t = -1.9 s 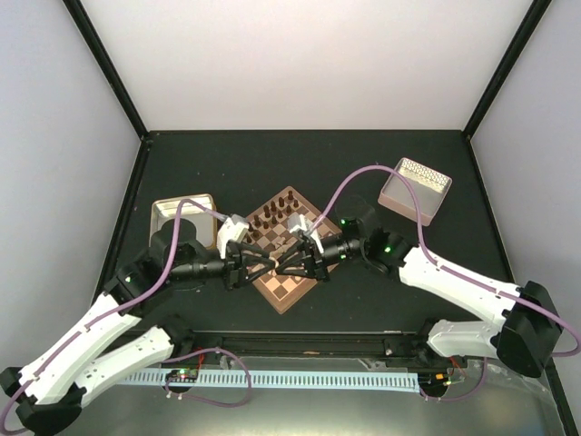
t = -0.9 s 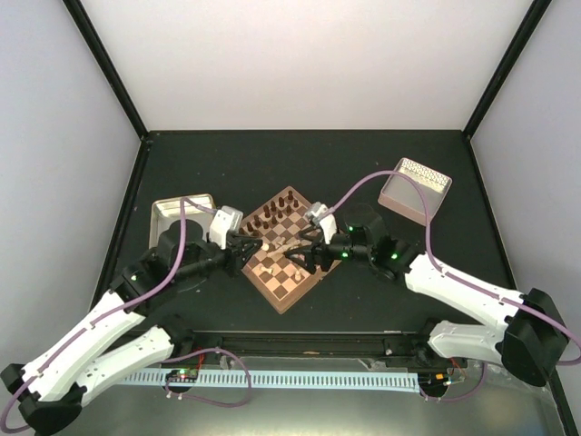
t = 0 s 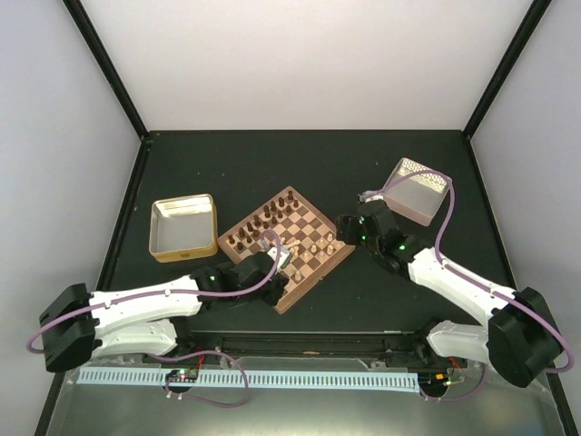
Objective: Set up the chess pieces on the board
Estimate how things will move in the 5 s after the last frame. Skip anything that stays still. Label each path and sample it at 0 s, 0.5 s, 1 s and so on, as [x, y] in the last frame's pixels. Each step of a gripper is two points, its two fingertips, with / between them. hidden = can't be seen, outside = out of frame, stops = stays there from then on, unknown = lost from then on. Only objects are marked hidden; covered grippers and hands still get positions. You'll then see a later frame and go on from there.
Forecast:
left gripper: [288, 279]/[284, 283] [289, 282]/[286, 287] [293, 283]/[288, 288] [268, 262]/[265, 272] [244, 247]/[243, 260] [242, 253]/[240, 266] [242, 254]/[240, 266] [249, 254]/[245, 266] [259, 254]/[254, 265] [262, 255]/[258, 262] [260, 255]/[259, 260]
right gripper: [338, 221]/[338, 238] [340, 220]/[339, 237] [338, 220]/[338, 238] [308, 230]/[314, 245] [270, 262]/[277, 271] [265, 268]/[272, 276] [264, 270]/[270, 276] [268, 267]/[272, 273] [268, 263]/[270, 268] stops

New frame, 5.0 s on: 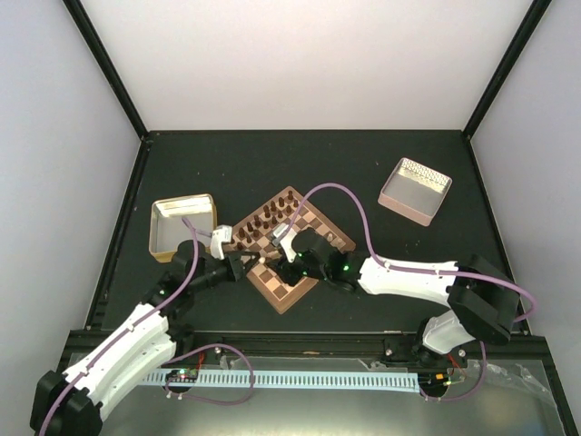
light wooden chess rook: [261, 260] [265, 274] hidden hidden hidden hidden [280, 292] stops
left gripper: [260, 254]/[258, 259] [266, 269]/[263, 275] [275, 279]/[271, 284] [277, 279]/[273, 284] [279, 283]/[275, 289] [282, 287]/[278, 293] [283, 287]/[278, 293] [283, 277]/[276, 285] [281, 258]/[275, 269] [281, 245]/[277, 257] [283, 246]/[279, 257]
right gripper: [271, 259]/[269, 267] [296, 240]/[300, 256] [303, 234]/[308, 252] [305, 234]/[309, 252] [305, 234]/[309, 252] [305, 235]/[309, 252] [307, 235]/[311, 252] [311, 234]/[315, 252] stops

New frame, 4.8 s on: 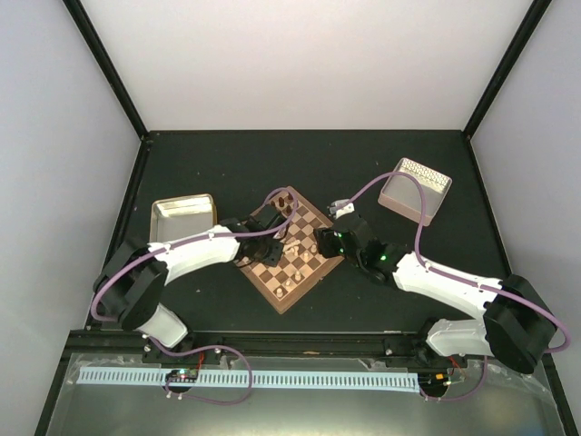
tall light wooden chess piece: [290, 245] [288, 246] [287, 246] [285, 246] [287, 245] [290, 244] [290, 244] [292, 244] [300, 242] [305, 239] [305, 242]
right gripper: [314, 231]/[319, 249] [305, 234]/[309, 249] [297, 237]/[299, 249] [288, 241]/[289, 250] [291, 232]/[293, 241] [294, 224]/[297, 233] [291, 231]/[294, 240] [291, 230]/[295, 239] [299, 228]/[302, 237] [304, 223]/[310, 236] [301, 223]/[307, 237]

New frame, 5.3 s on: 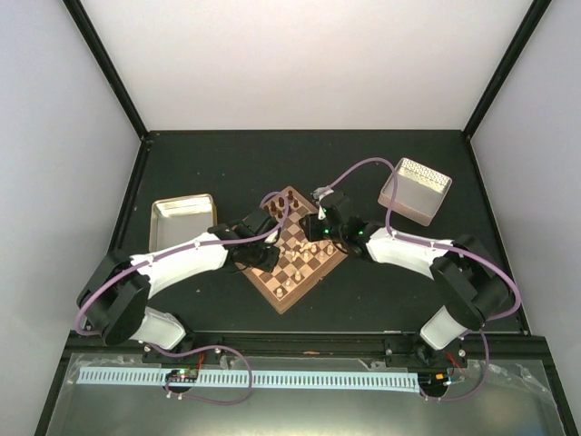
light wooden chess bishop: [280, 251] [280, 247] [281, 243] [279, 238] [276, 222] [277, 221] [276, 214] hidden hidden hidden hidden
left gripper: [279, 249]/[276, 256] [280, 246]/[278, 252] [282, 244]/[280, 249] [282, 240]/[281, 247] [270, 221]/[275, 229] [277, 220]/[277, 225] [273, 215]/[273, 220] [290, 227]/[288, 232] [308, 239]/[303, 246] [313, 255]/[307, 261] [314, 262]/[307, 268]
right gripper: [300, 222]/[306, 236] [292, 227]/[297, 237] [284, 232]/[287, 238] [281, 231]/[283, 235] [279, 216]/[281, 222] [281, 214]/[282, 221] [298, 206]/[302, 215] [327, 212]/[328, 223] [356, 217]/[354, 231] [363, 220]/[360, 235] [363, 221]/[360, 236]

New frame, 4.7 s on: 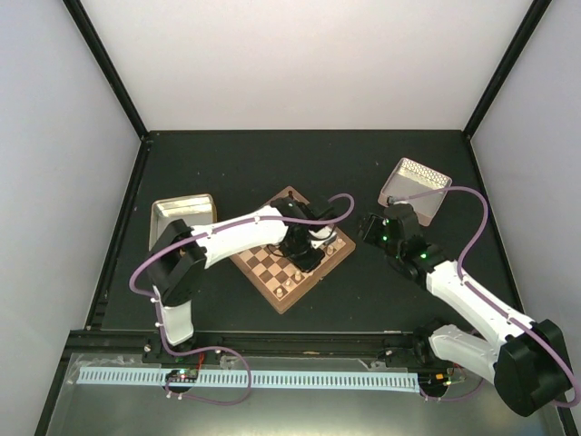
left gripper: [314, 262]/[308, 267] [314, 263]/[307, 268] [313, 262]/[306, 268] [313, 254]/[305, 260] [313, 246]/[305, 252] [312, 239]/[304, 245] [309, 236]/[301, 242] [307, 233]/[299, 238] [307, 232]/[299, 239] [305, 237]/[297, 244] [291, 233]/[286, 244]
right gripper: [363, 221]/[360, 235] [363, 221]/[360, 236] [363, 222]/[360, 236] [363, 222]/[360, 236] [362, 222]/[360, 236] [362, 222]/[359, 236] [361, 222]/[359, 236] [361, 222]/[358, 236] [360, 222]/[358, 236] [356, 221]/[355, 236] [330, 216]/[333, 230]

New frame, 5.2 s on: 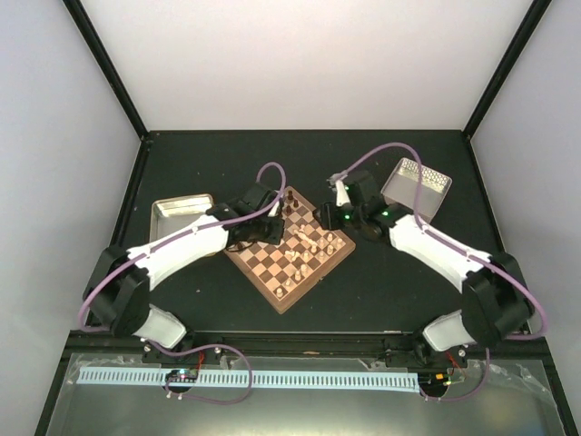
tall light wooden chess piece: [308, 239] [305, 238] hidden hidden [277, 223] [275, 229] [274, 236] [276, 234] [279, 232] [281, 231] hidden
left gripper: [283, 229]/[280, 243] [272, 231]/[268, 246] [270, 229]/[266, 245] [268, 226]/[263, 243] [268, 219]/[264, 236] [270, 220]/[264, 235] [271, 225]/[264, 237] [271, 230]/[265, 242] [271, 235]/[265, 247] [272, 239]/[267, 250] [276, 231]/[270, 243]
right gripper: [314, 213]/[320, 225] [301, 231]/[308, 242] [299, 233]/[304, 242] [297, 234]/[302, 241] [285, 230]/[289, 236] [278, 233]/[282, 238] [275, 239]/[279, 243] [278, 237]/[282, 242] [280, 236]/[284, 240] [281, 235]/[285, 240] [275, 240]/[278, 245]

